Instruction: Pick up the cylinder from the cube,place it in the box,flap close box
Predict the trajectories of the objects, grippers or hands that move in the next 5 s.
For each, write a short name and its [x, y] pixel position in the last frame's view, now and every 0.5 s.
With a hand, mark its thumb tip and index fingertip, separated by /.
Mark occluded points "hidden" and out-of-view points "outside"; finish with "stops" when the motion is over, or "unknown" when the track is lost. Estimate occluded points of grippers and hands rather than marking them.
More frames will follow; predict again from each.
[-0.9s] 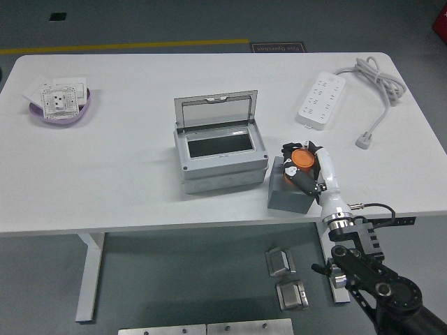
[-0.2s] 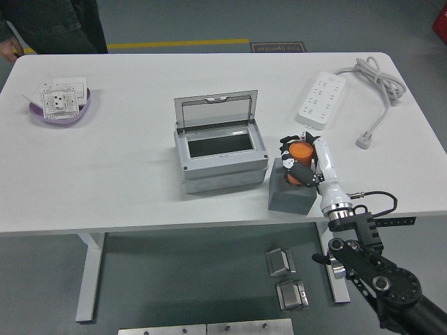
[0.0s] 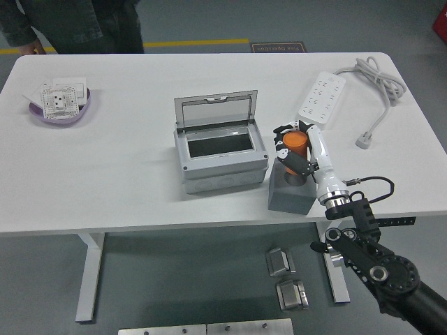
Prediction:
orange cylinder: [295, 152] [248, 138] [230, 132] [221, 134] [218, 140] [218, 145] stops
transparent hinged box lid: [216, 110] [216, 110] [217, 112] [217, 112] [216, 110] [215, 112] [215, 115] [216, 119] [219, 130] [219, 138] [219, 140]
white and black robot hand: [279, 146]/[275, 133] [228, 141]/[222, 127] [211, 140]/[203, 128] [202, 142]/[189, 122] [202, 146]/[191, 111] [201, 134]/[197, 85] [200, 114]/[200, 70] [202, 122]/[199, 86] [198, 149]/[192, 116] [202, 158]/[196, 125] [243, 137]/[238, 100]
human hand on the right: outside [185, 87]/[191, 96] [196, 98]/[201, 104] [198, 99]/[203, 107] [198, 98]/[204, 111] [198, 97]/[205, 112] [198, 96]/[206, 110] [198, 97]/[206, 114] [197, 99]/[204, 111] [198, 98]/[208, 105] outside
human hand on the left: [44, 54]/[36, 60] [68, 40]/[64, 42] outside [119, 33]/[117, 38] [117, 35]/[115, 39] [116, 36]/[114, 40] [116, 36]/[115, 40] [117, 34]/[116, 38] [117, 20]/[118, 25] outside outside

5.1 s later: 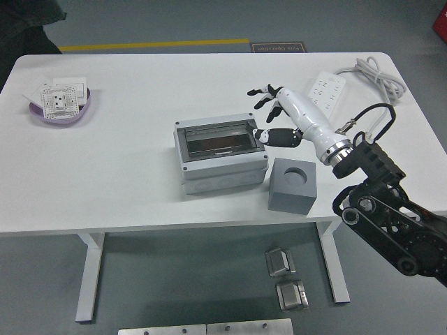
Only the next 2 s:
white and black robot hand: [254, 132]/[248, 93] [347, 89]/[364, 59] [357, 100]/[382, 73] [362, 100]/[399, 73] [361, 101]/[396, 76]

